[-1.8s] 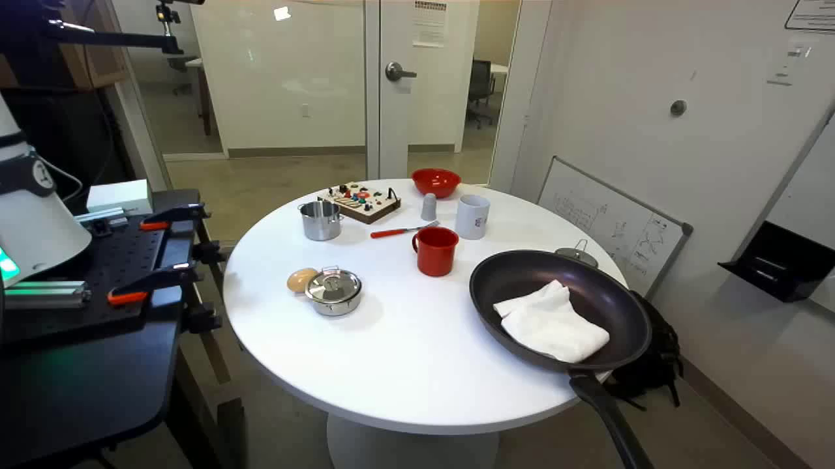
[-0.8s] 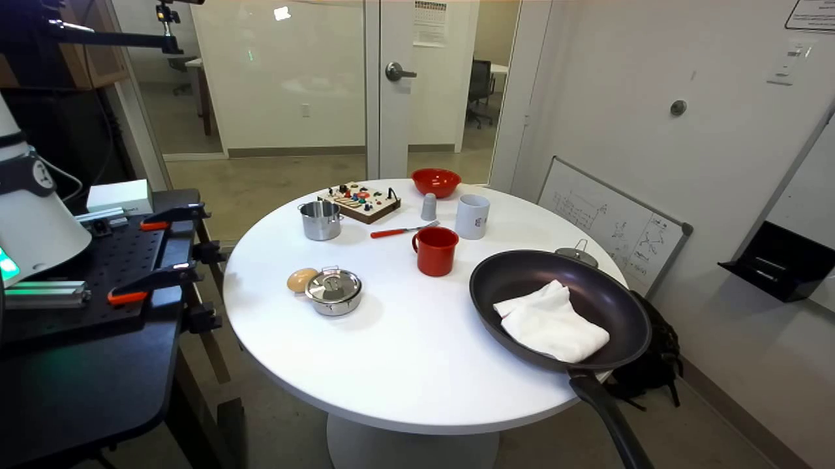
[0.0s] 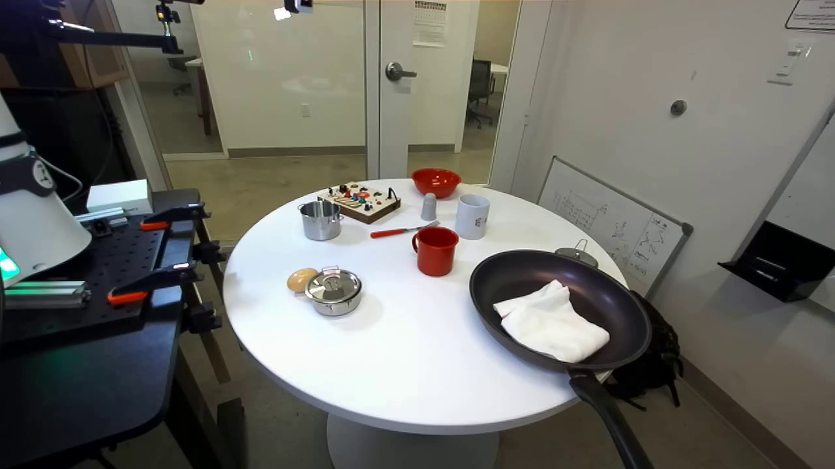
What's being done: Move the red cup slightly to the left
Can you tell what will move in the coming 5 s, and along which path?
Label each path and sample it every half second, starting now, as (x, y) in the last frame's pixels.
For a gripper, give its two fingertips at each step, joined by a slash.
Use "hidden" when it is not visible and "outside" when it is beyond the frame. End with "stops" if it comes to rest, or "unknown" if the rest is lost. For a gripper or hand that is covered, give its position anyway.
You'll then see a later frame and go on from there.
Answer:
gripper: (306, 13)/(295, 15) (365, 43)/(347, 41) (387, 90)/(370, 81) (414, 141)/(398, 127) (428, 149)/(411, 135) (423, 172)/(407, 156) (420, 201)/(406, 183) (424, 217)/(409, 198) (436, 221)/(420, 202) (438, 225)/(422, 206) (442, 231)/(423, 214)

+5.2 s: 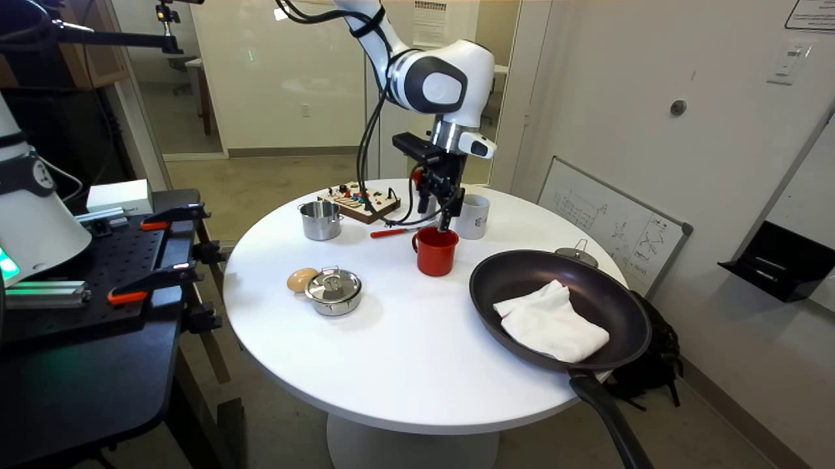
red cup: (436, 251) (436, 251) (436, 251) (436, 251) (441, 251) (446, 249) (443, 247) (435, 233) (424, 227) stops
gripper: (441, 231)/(423, 215) (445, 231)/(423, 213) (443, 236)/(421, 218) (446, 241)/(424, 224) (442, 241)/(432, 234) (437, 239)/(436, 237) (438, 236)/(436, 235) (429, 223)/(427, 222) (411, 217)/(408, 216) (406, 222)/(403, 221) (406, 224)/(403, 224)

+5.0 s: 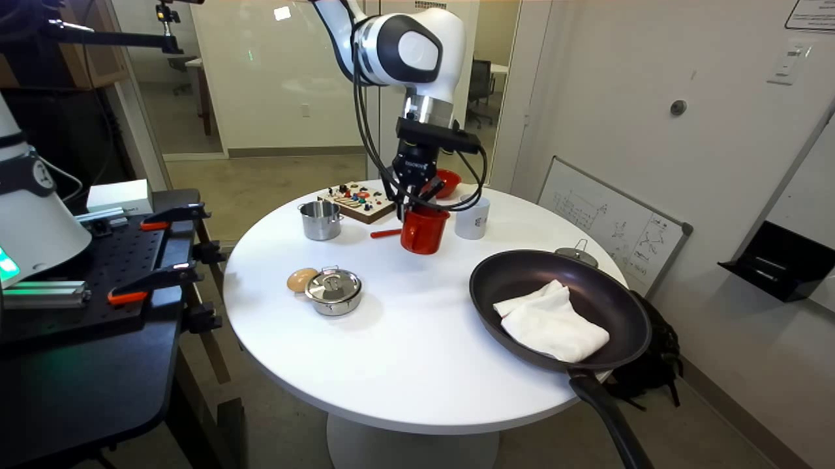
red cup: (423, 229) (419, 220) (413, 210) (413, 204) (419, 201) (420, 200) (412, 195) (403, 191) (397, 191) (402, 194) (407, 196)
gripper: (406, 224)/(403, 224) (403, 218)/(400, 218) (397, 205)/(395, 205) (399, 202)/(396, 202) (405, 199)/(402, 199) (406, 198)/(404, 198) (399, 192)/(397, 192) (393, 186)/(391, 186) (386, 187)/(384, 187) (395, 191)/(393, 191) (398, 192)/(397, 192)

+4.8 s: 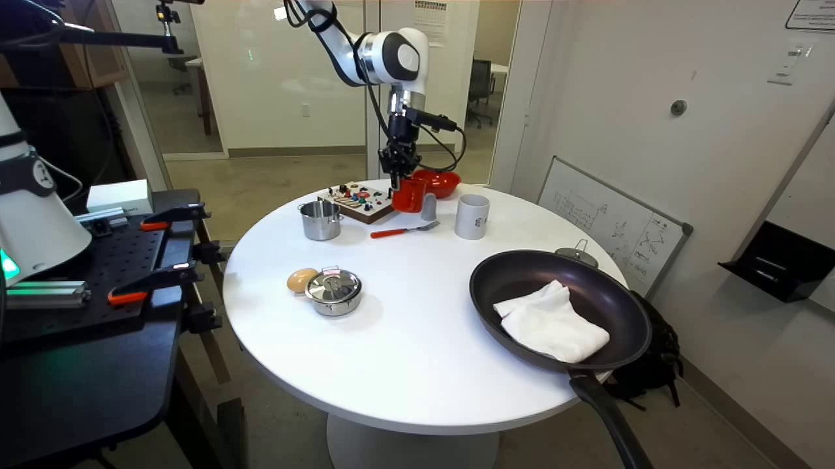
gripper: (399, 191)/(397, 191) (397, 194)/(395, 194) (398, 196)/(396, 196) (402, 196)/(400, 196) (400, 199)/(398, 199) (399, 200)/(398, 200) (401, 201)/(400, 201) (409, 201)/(400, 201) (418, 196)/(399, 195) (433, 177)/(408, 179) (448, 164)/(414, 165)

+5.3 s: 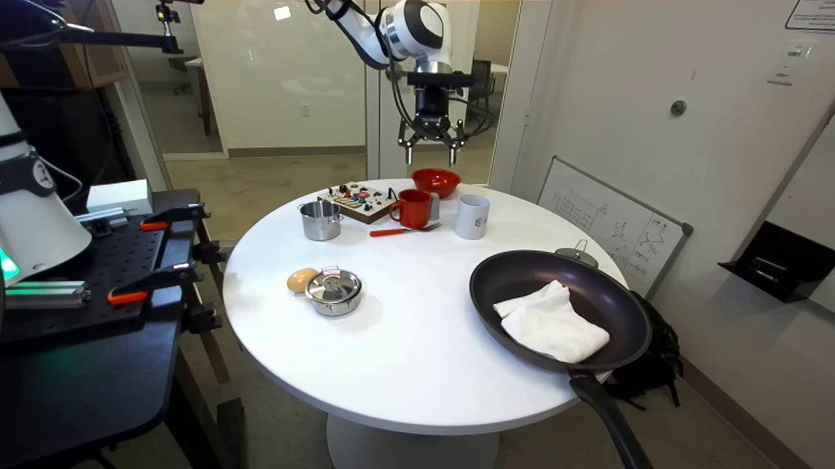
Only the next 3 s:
gripper: (451, 166)/(413, 166) (452, 175)/(413, 169) (438, 185)/(406, 170) (429, 193)/(410, 173) (457, 216)/(442, 196) (450, 223)/(438, 207) (445, 222)/(433, 208)

